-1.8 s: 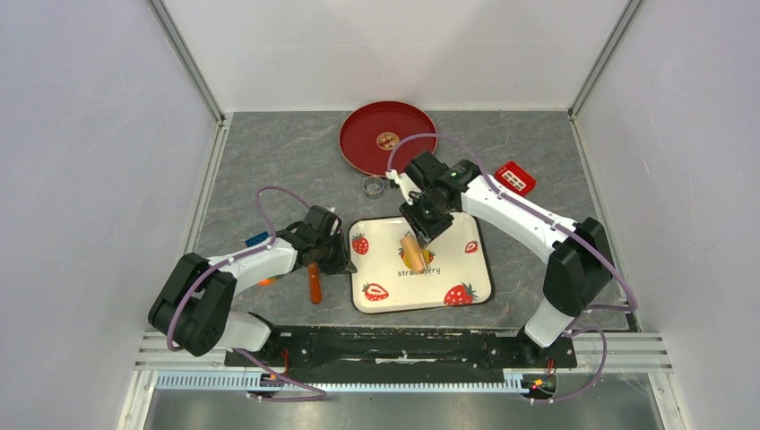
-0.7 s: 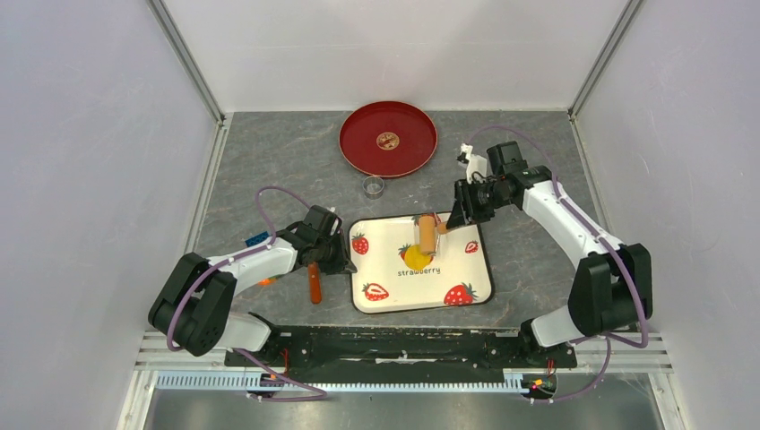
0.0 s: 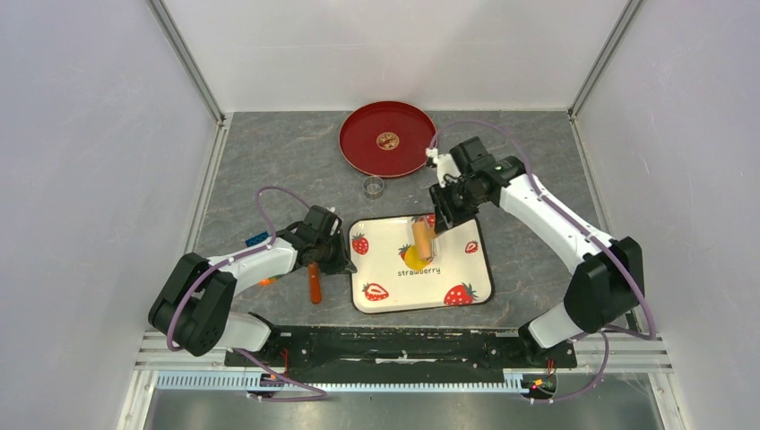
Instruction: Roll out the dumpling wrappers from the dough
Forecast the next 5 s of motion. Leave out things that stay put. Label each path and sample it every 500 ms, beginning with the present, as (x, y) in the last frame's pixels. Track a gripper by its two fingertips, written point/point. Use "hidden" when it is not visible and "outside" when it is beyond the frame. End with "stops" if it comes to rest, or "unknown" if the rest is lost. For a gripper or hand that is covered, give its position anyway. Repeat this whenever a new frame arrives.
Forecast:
wooden dough roller: (427, 238) (425, 242) (428, 244) (431, 244) (432, 244) (428, 244) (423, 244) (417, 244) (411, 244) (400, 253) (427, 238)
robot's right gripper: (438, 230)/(445, 226) (431, 237)/(439, 233) (437, 238)/(446, 234) (442, 239)/(450, 236) (443, 238)/(451, 235) (437, 236)/(444, 232) (429, 227)/(436, 224) (427, 235)/(434, 232) (424, 240)/(431, 238) (388, 253)/(394, 248) (438, 220)/(447, 217)

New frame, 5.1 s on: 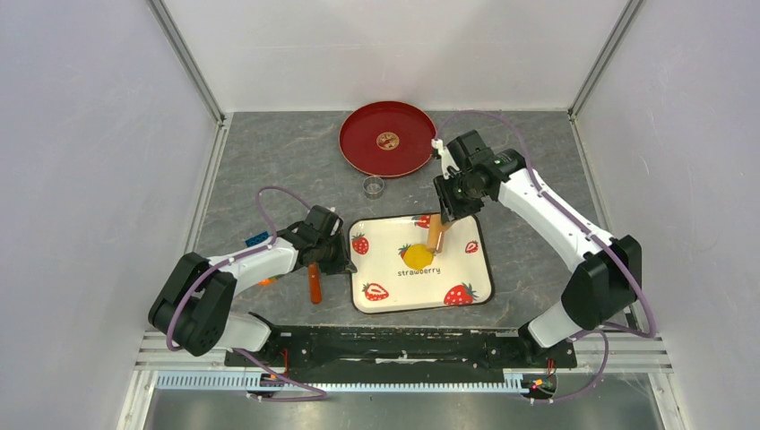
wooden dough roller: (438, 230) (442, 238) (435, 227) (427, 235) (427, 239) (431, 239) (434, 240) (437, 240) (440, 240) (443, 241) (453, 246)
robot's right gripper: (443, 222)/(452, 218) (446, 232)/(454, 229) (443, 215)/(451, 211) (427, 230)/(435, 225) (435, 232)/(443, 228) (442, 234)/(450, 231) (446, 235)/(454, 233) (448, 236)/(457, 234) (451, 238)/(459, 237) stops

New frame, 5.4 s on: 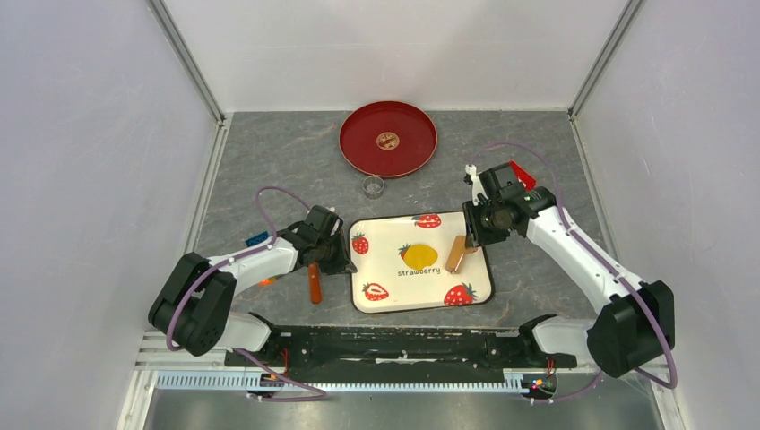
wooden dough roller: (462, 251) (438, 243) (426, 247) (426, 249) (426, 247) (423, 246) (419, 246) (417, 247) (407, 246) (392, 247) (420, 233)
robot's right gripper: (469, 245)/(478, 243) (447, 225)/(456, 221) (426, 239)/(434, 234) (428, 245)/(435, 240) (422, 238)/(430, 232) (416, 232)/(424, 227) (423, 241)/(430, 236) (427, 242)/(435, 239) (411, 245)/(418, 241) (396, 244)/(403, 239) (420, 213)/(428, 208)

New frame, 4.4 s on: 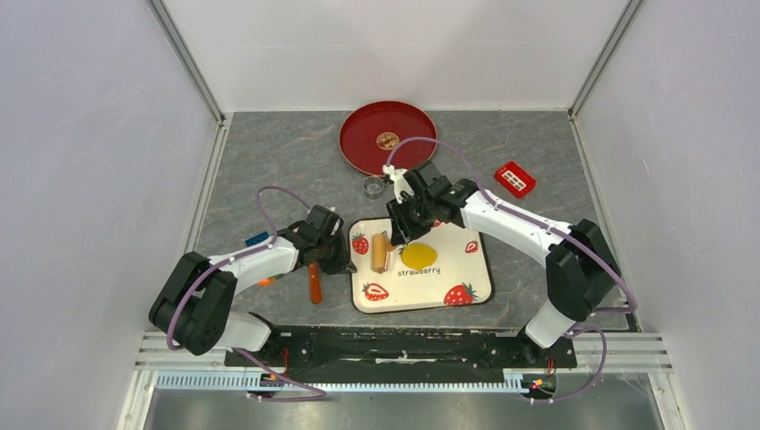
wooden dough roller: (388, 248) (416, 235) (428, 235) (430, 242) (430, 242) (427, 242) (406, 246) (396, 247) (419, 247) (411, 246) (397, 239)
robot's right gripper: (395, 242)/(402, 238) (412, 215)/(420, 210) (436, 235)/(444, 231) (439, 239)/(446, 235) (439, 238)/(446, 235) (436, 239)/(443, 236) (412, 248)/(419, 245) (407, 262)/(414, 257) (421, 223)/(429, 218) (432, 252)/(440, 247) (428, 274)/(435, 268)

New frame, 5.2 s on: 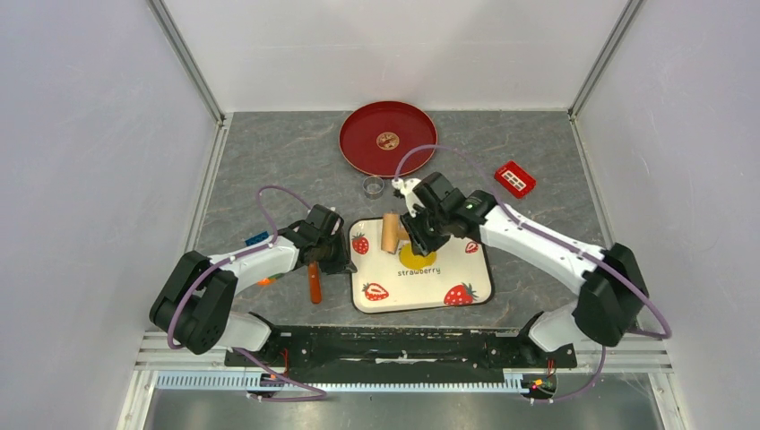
wooden dough roller: (399, 235) (446, 186) (511, 204) (508, 232) stops
metal ring cutter: (374, 186) (374, 186) (374, 186) (374, 186) (374, 186) (374, 186) (374, 186) (372, 183) (372, 185) (393, 217) (402, 230)
robot's left gripper: (353, 269)/(353, 269) (353, 269)/(353, 269) (353, 269)/(353, 269) (353, 269)/(353, 269) (342, 266)/(355, 262) (351, 216)/(368, 212) (356, 195)/(368, 190) (366, 187)/(366, 187) (362, 181)/(362, 181) (389, 225)/(389, 225) (403, 254)/(403, 254)
robot's right gripper: (415, 250)/(422, 244) (455, 211)/(464, 208) (508, 225)/(517, 227) (506, 238)/(530, 245) (512, 235)/(545, 244) (499, 248)/(530, 255) (489, 254)/(519, 260) (485, 256)/(515, 260) (483, 258)/(512, 262) (467, 265)/(493, 265) (456, 266)/(479, 265)

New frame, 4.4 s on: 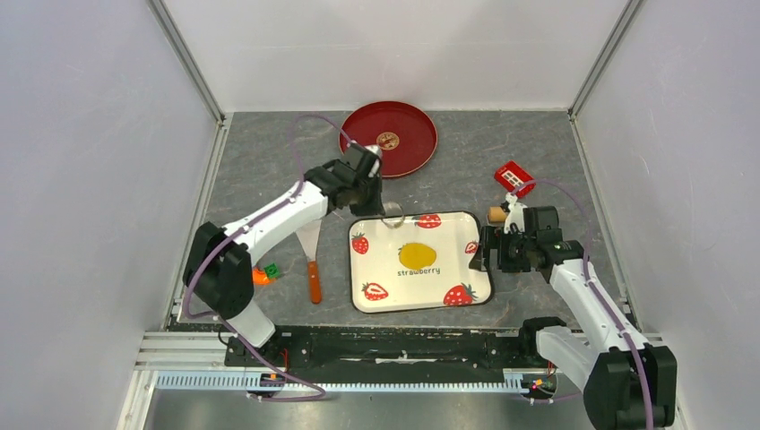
metal ring cutter: (392, 215) (401, 228) (410, 242) (417, 253) stops
robot's left gripper: (384, 214)/(384, 214) (402, 253)/(402, 253) (408, 250)/(408, 250) (407, 250)/(408, 250) (406, 247)/(414, 247) (391, 246)/(399, 245) (405, 248)/(411, 247) (407, 250)/(407, 250) stops
robot's right gripper: (470, 264)/(497, 264) (457, 266)/(481, 265) (454, 266)/(478, 265) (453, 266)/(477, 265) (449, 270)/(473, 268) (429, 260)/(444, 259) (426, 254)/(432, 255) stops

